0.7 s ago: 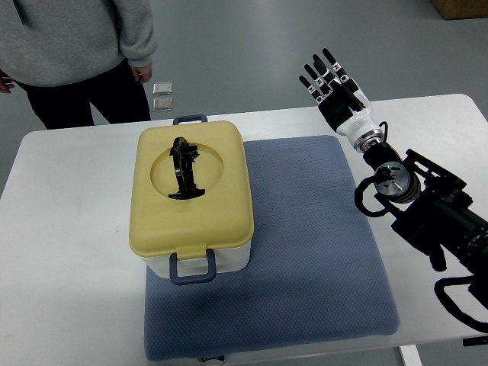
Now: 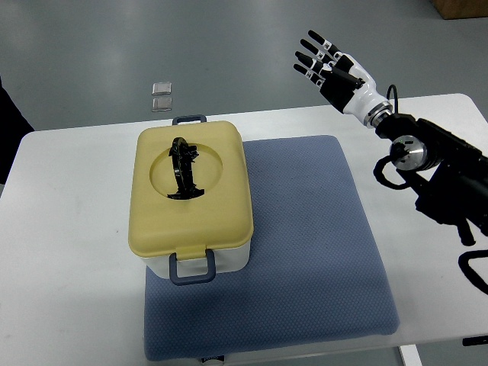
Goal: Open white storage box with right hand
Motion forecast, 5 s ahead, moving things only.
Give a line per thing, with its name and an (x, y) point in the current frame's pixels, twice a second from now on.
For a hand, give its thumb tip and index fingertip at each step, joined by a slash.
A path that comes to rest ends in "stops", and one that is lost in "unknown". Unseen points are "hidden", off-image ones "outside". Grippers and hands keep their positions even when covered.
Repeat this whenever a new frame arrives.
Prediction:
yellow lid with black handle: (191, 188) (191, 188) (191, 188) (191, 188) (191, 188) (191, 188) (191, 188) (193, 188) (194, 178) (194, 159) (234, 133)
robot hand: (320, 55)/(310, 33) (264, 69)/(229, 35) (208, 84)/(148, 38) (197, 147)/(119, 123) (194, 165)/(115, 149) (197, 170)/(122, 159) (200, 172)/(145, 166) (197, 165)/(170, 169) (195, 147)/(180, 155) (195, 124)/(181, 131) (240, 90)/(225, 97)

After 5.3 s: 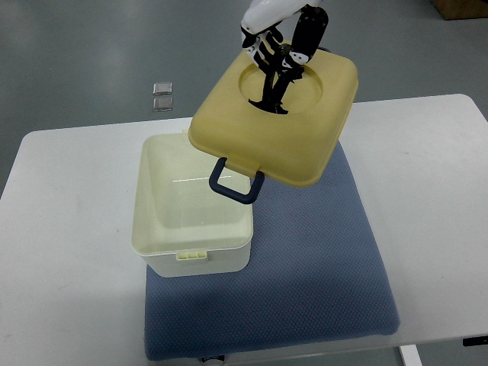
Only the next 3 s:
yellow lid with black handle: (274, 114) (369, 124) (351, 156) (322, 180) (311, 189) (304, 195) (297, 202)
robot hand: (285, 66)/(268, 72) (381, 88)/(364, 94) (371, 127)/(356, 130) (333, 149)/(318, 153) (314, 146)/(288, 140) (299, 136)/(260, 117) (284, 126)/(232, 94)

